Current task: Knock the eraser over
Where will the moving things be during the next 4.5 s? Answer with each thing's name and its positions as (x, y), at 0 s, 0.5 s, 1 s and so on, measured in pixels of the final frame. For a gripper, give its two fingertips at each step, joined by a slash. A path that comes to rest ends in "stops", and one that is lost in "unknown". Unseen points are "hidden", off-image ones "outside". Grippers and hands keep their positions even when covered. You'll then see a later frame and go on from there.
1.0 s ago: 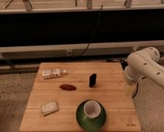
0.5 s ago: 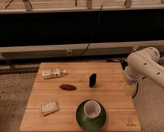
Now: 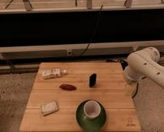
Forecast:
robot's right gripper: (126, 95)/(121, 77) (126, 95)/(121, 77) (121, 91)/(116, 73) (118, 88)/(113, 72) (113, 85)/(109, 70) (110, 85)/(106, 70) (108, 85)/(103, 70) (104, 80)/(102, 73) (97, 77)/(97, 76) (92, 78)/(92, 77)

